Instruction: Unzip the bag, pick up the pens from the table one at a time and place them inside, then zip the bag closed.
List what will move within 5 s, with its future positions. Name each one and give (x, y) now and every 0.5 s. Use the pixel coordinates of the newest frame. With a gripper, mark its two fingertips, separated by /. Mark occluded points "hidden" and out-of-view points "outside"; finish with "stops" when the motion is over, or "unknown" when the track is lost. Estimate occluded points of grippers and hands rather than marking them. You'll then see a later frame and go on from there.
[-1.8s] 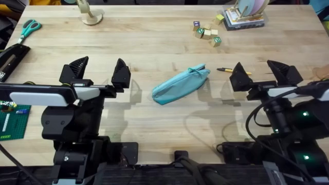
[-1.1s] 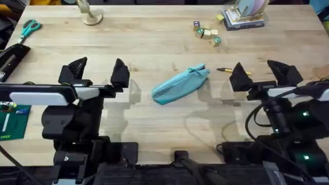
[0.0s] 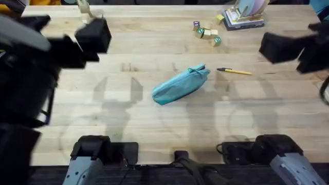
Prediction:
robot's left gripper: (49, 16)/(93, 16) (85, 10)/(122, 19) (138, 46)/(157, 68) (158, 71)/(170, 93) (157, 83)/(168, 103) (161, 78)/(172, 98) (160, 78)/(174, 94) (160, 83)/(170, 94) (165, 87)/(165, 87) stops
robot's right gripper: (269, 31)/(311, 23) (269, 21)/(311, 12) (269, 21)/(311, 12) (269, 21)/(312, 12) (269, 21)/(312, 12) (269, 21)/(312, 12) (269, 21)/(312, 12) (269, 21)/(312, 12) (269, 20)/(311, 12) (256, 15)/(290, 8) (225, 24)/(248, 18)

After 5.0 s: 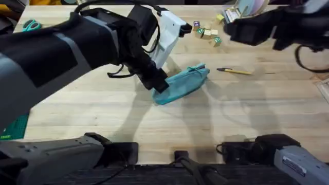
robot's right gripper: (225, 24)/(248, 18) (203, 36)/(223, 29) (196, 62)/(212, 46) (196, 64)/(212, 45) (189, 73)/(201, 56) (186, 76)/(194, 57) (186, 77)/(193, 61) (189, 71)/(190, 68) (189, 69)/(189, 69) (185, 69)/(185, 69) (172, 75)/(172, 75)

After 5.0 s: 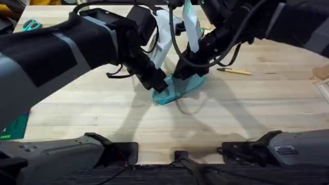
robot's left gripper: (164, 88)/(164, 88) (162, 88)/(163, 88) (164, 88)/(164, 88) (164, 88)/(164, 88) (158, 80)/(172, 96) (150, 60)/(167, 80) (138, 52)/(159, 74) stops
robot's right gripper: (172, 75)/(172, 75) (165, 75)/(165, 75) (164, 80)/(172, 62) (174, 71)/(184, 48) (183, 72)/(194, 49) (197, 62)/(207, 37) (195, 52)/(199, 20) (201, 57)/(196, 22) (199, 51)/(199, 51) (193, 64)/(193, 64) (187, 72)/(187, 72)

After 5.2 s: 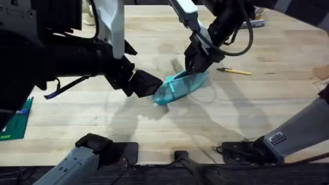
robot's right gripper: (186, 73)/(186, 73) (183, 77)/(183, 77) (184, 84)/(179, 75) (187, 88)/(177, 71) (189, 88)/(178, 71) (202, 73)/(192, 49) (218, 60)/(216, 35) (242, 61)/(246, 37) (250, 59)/(258, 37) (250, 66)/(260, 48) (241, 74)/(251, 58)

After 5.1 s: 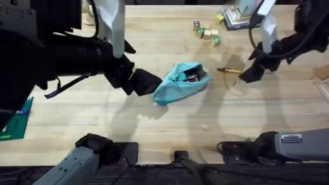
yellow pen with black cap: (234, 71) (234, 71) (234, 71) (234, 71) (234, 73) (234, 74) (234, 67) (225, 64) (218, 67) (212, 70) (197, 76)
robot's left gripper: (137, 52)/(158, 74) (137, 50)/(158, 73) (137, 50)/(158, 73) (137, 50)/(158, 73) (137, 50)/(158, 73) (137, 50)/(158, 73) (137, 50)/(158, 73) (137, 50)/(158, 73) (136, 50)/(158, 72) (127, 62)/(146, 86) (116, 61)/(134, 86)
robot's right gripper: (238, 75)/(248, 59) (233, 79)/(240, 61) (232, 82)/(239, 65) (231, 84)/(238, 67) (234, 77)/(235, 75) (234, 77)/(234, 77) (235, 68)/(235, 68) (226, 66)/(226, 66) (218, 67)/(218, 67) (213, 71)/(213, 71) (199, 76)/(199, 76)

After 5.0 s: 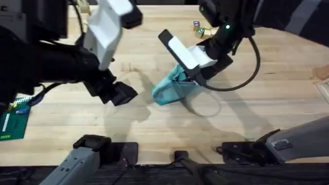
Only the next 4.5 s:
yellow pen with black cap: (197, 76) (188, 79) (186, 78) stops
robot's left gripper: (116, 61)/(134, 86) (104, 56)/(124, 79) (105, 55)/(124, 79) (105, 55)/(124, 79) (105, 55)/(125, 78) (120, 56)/(134, 80) (139, 63)/(143, 87) (145, 69)/(145, 91) stops
robot's right gripper: (199, 76)/(199, 76) (188, 83)/(188, 83) (184, 89)/(176, 78) (191, 91)/(177, 73) (192, 85)/(179, 65) (190, 75)/(188, 47) (183, 72)/(199, 53) (171, 76)/(188, 60) (159, 93)/(173, 72) (155, 93)/(171, 74)

